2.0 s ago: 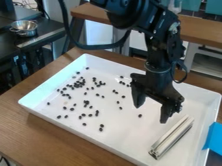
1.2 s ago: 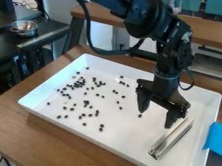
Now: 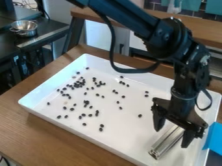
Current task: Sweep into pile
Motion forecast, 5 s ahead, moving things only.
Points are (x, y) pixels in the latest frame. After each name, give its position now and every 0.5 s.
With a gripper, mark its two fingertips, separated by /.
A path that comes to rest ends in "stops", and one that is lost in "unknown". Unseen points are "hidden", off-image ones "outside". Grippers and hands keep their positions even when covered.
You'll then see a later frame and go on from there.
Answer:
silver metal bar: (171, 137) (169, 137) (160, 133) (137, 120) (111, 111) (84, 102) (56, 95) (82, 82) (110, 96) (105, 105) (100, 114)
black beans: (91, 96) (91, 96) (91, 96) (90, 96) (88, 95) (82, 94) (74, 93) stops
black robot gripper: (157, 131)/(184, 147) (160, 136)/(173, 145) (151, 132)/(163, 141) (129, 119)/(140, 126) (105, 109)/(115, 115) (76, 101)/(86, 107) (45, 94)/(56, 100) (72, 82)/(83, 88) (102, 97)/(114, 102) (97, 106)/(109, 111) (92, 115)/(104, 120)

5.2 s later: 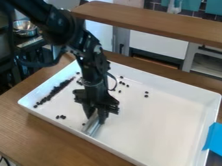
silver metal bar: (99, 117) (76, 111) (54, 106) (62, 96) (91, 85) (131, 91) (150, 105) (144, 106) (131, 102) (116, 98) (97, 90)
black beans: (73, 93) (70, 94) (66, 96) (65, 97) (65, 97) (66, 97) (66, 97) (66, 97) (65, 97) (64, 96) (60, 95)
white plastic tray: (127, 110) (125, 111) (123, 113) stops
black robot gripper: (89, 119)/(102, 124) (67, 112)/(78, 119) (44, 106)/(55, 113) (53, 96)/(64, 102) (84, 83)/(96, 88) (123, 92)/(135, 97) (142, 106)/(154, 111) (137, 107)/(148, 112) (124, 102)/(135, 107) (109, 97)/(120, 102) (89, 89)/(100, 94)

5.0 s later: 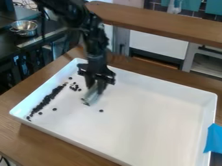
silver metal bar: (97, 90) (77, 87) (70, 86) (88, 87) (111, 97) (105, 105) (89, 103) (73, 101) (84, 100) (135, 115) (165, 131)
black beans: (60, 95) (55, 95) (53, 96) (52, 97) (52, 97) (51, 97) (50, 98) (49, 100) stops
white plastic tray: (122, 113) (122, 113) (122, 114) (121, 115) (121, 115) (121, 115) (120, 116) stops
black robot gripper: (89, 89)/(100, 94) (70, 86)/(81, 90) (64, 87)/(76, 89) (81, 89)/(94, 90) (104, 99)/(117, 101) (98, 106)/(111, 110) (82, 104)/(95, 107) (65, 101)/(78, 105) (77, 100)/(90, 105) (127, 116)/(141, 121) (155, 132)/(172, 138)

